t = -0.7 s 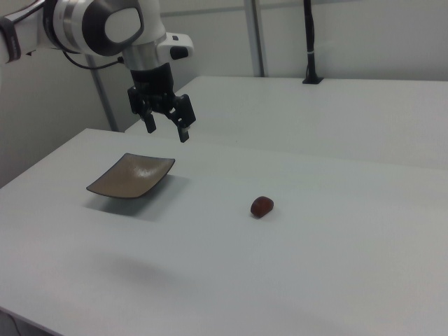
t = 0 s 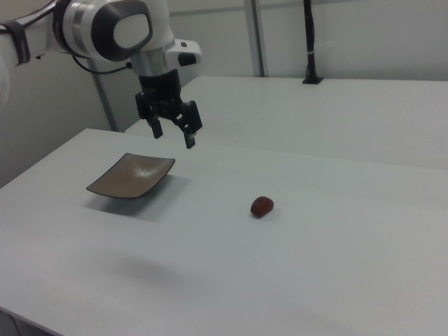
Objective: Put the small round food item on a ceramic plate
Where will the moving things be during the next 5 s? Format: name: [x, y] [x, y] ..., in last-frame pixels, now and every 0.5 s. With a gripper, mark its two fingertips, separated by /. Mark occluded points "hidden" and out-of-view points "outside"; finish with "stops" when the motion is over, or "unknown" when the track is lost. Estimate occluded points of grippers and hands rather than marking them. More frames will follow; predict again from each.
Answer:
small dark red round food item: [262, 207] [262, 207] [262, 207] [262, 207] [262, 207] [262, 207] [263, 207] [232, 184] [193, 156] [155, 133] [135, 145]
gripper: [190, 146]/[160, 137] [214, 155]/[185, 146] [258, 153]/[231, 145] [275, 178]/[250, 170] [279, 198]/[254, 192] [277, 209]/[253, 203] [270, 211]/[262, 209] [256, 190]/[251, 189] [201, 141]/[196, 140] [157, 136]/[152, 136] [128, 144]/[122, 143]

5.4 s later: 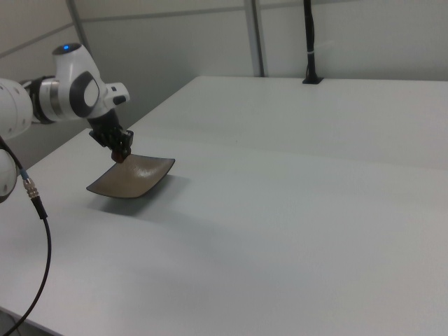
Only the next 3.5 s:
small dark red round food item: [120, 154] [125, 164] [130, 174] [134, 181] stops
gripper: [126, 158]/[120, 157] [137, 175]/[132, 174] [141, 182]/[129, 181] [145, 180]/[122, 178] [147, 148]/[123, 146] [150, 119]/[125, 116] [162, 133]/[137, 125] [169, 136]/[138, 133]

